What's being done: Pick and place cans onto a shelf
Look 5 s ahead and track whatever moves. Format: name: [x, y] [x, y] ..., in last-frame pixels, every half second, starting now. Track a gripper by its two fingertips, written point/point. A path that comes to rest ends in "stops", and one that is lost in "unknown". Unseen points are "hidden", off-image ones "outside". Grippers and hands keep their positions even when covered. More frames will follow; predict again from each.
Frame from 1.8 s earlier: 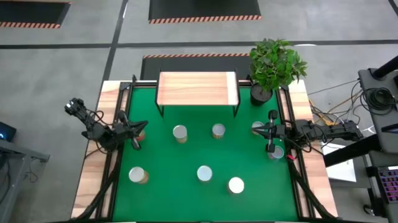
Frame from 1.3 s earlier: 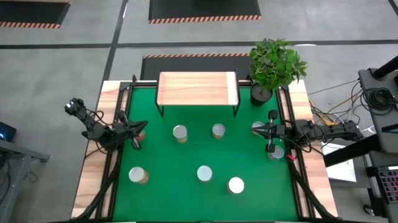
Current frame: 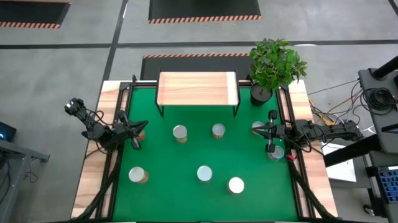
robot's right gripper: [250, 131]/[250, 131] [250, 130]/[250, 130] [253, 120]/[253, 120] [252, 121]/[252, 121] [241, 126]/[241, 126] [221, 132]/[221, 132] [200, 135]/[200, 135] [185, 132]/[185, 132] [183, 130]/[183, 129] [184, 136]/[187, 126] [184, 141]/[187, 127]

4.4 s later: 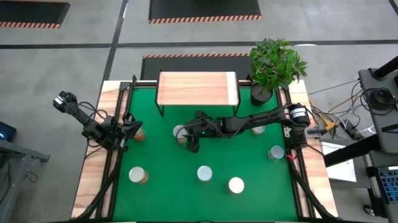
tan can with silver lid: [180, 134] [180, 134] [180, 134] [180, 134] [178, 132] [181, 121] [185, 107] [190, 92] [190, 92] [190, 90] [193, 80]
robot's right gripper: [183, 135]/[185, 127] [184, 140]/[188, 126] [182, 141]/[185, 127] [179, 138]/[182, 127] [177, 139]/[180, 128] [181, 104]/[186, 93] [185, 94]/[192, 84] [184, 91]/[192, 78] [191, 103]/[193, 96] [188, 96]/[188, 96] [192, 84]/[192, 84]

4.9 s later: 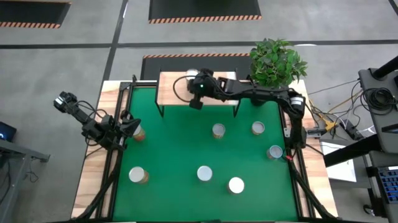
robot's left gripper: [140, 121]/[140, 121] [140, 121]/[140, 121] [137, 116]/[137, 116] [153, 127]/[153, 127] [135, 129]/[135, 129] [139, 125]/[139, 125] [139, 128]/[140, 128] [131, 124]/[141, 126] [130, 125]/[142, 127] [141, 127]/[152, 129] [137, 124]/[148, 127]
robot's right gripper: [192, 86]/[192, 86] [193, 79]/[193, 79] [191, 112]/[191, 112] [202, 133]/[202, 132] [212, 128]/[212, 128] [214, 127]/[214, 127] [216, 126]/[216, 126] stops

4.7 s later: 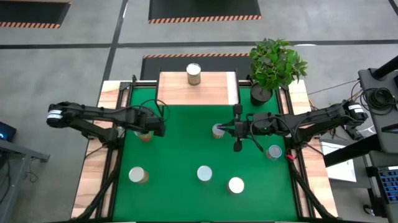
orange can with silver lid: [143, 133] [143, 133] [143, 133] [145, 133] [157, 131] [176, 119] [189, 101] [193, 94] stops
robot's left gripper: [147, 127]/[158, 129] [136, 125]/[148, 129] [135, 126]/[148, 130] [138, 127]/[150, 131] [150, 124]/[159, 132] [172, 107]/[178, 120] [188, 90]/[191, 103] [193, 83]/[195, 97] [194, 81]/[196, 95] [192, 98]/[192, 110] [186, 109]/[187, 113]
robot's right gripper: [217, 127]/[217, 127] [217, 127]/[217, 127] [218, 127]/[218, 127] [218, 127]/[218, 127] [218, 127]/[218, 127] [221, 127]/[221, 127] [224, 128]/[224, 128] [224, 128]/[224, 128] [224, 128]/[224, 128] [225, 128]/[225, 128] [224, 122]/[224, 122]

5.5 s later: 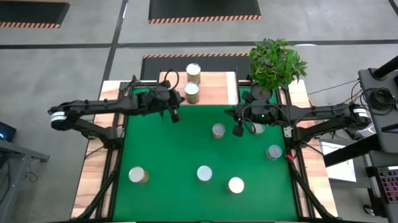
brown can with silver lid: [235, 185] [235, 185] [235, 185] [235, 185] [235, 185] [235, 185] [235, 185] [235, 185] [235, 181] [235, 175] [235, 174]
robot's left gripper: [185, 99]/[185, 99] [186, 91]/[186, 91] [190, 97]/[190, 97] [188, 91]/[188, 91] [187, 88]/[187, 88] [190, 105]/[190, 105] [187, 137]/[187, 137] [186, 145]/[186, 145] [187, 144]/[187, 144] [187, 144]/[187, 144] [188, 138]/[188, 138]
robot's right gripper: [224, 111]/[224, 111] [223, 112]/[223, 112] [224, 112]/[224, 112] [224, 112]/[224, 112] [224, 113]/[224, 113] [223, 124]/[223, 124] [231, 154]/[231, 154] [245, 185]/[245, 185] [240, 181]/[240, 181] [242, 177]/[242, 177] [249, 180]/[250, 178]

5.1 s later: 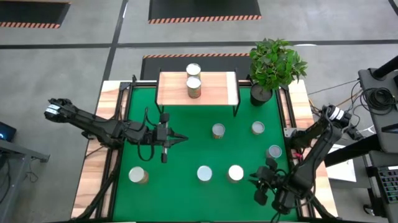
brown can with silver lid: [235, 174] [235, 174] [234, 173] [232, 171] [228, 162] [222, 144] [216, 127] [213, 110] [211, 93] stops
robot's left gripper: [188, 138]/[188, 138] [188, 138]/[188, 138] [188, 137]/[188, 137] [188, 137]/[188, 137] [188, 137]/[188, 137] [184, 135]/[184, 135] [178, 133]/[178, 133] [172, 130]/[172, 130] stops
robot's right gripper: [249, 180]/[250, 177] [243, 182]/[247, 170] [235, 180]/[239, 167] [231, 178]/[234, 165] [231, 177]/[234, 166] [230, 172]/[231, 159] [216, 141]/[217, 127] [214, 102]/[217, 91] [209, 97]/[213, 87] [211, 95]/[216, 82] [211, 102]/[214, 93]

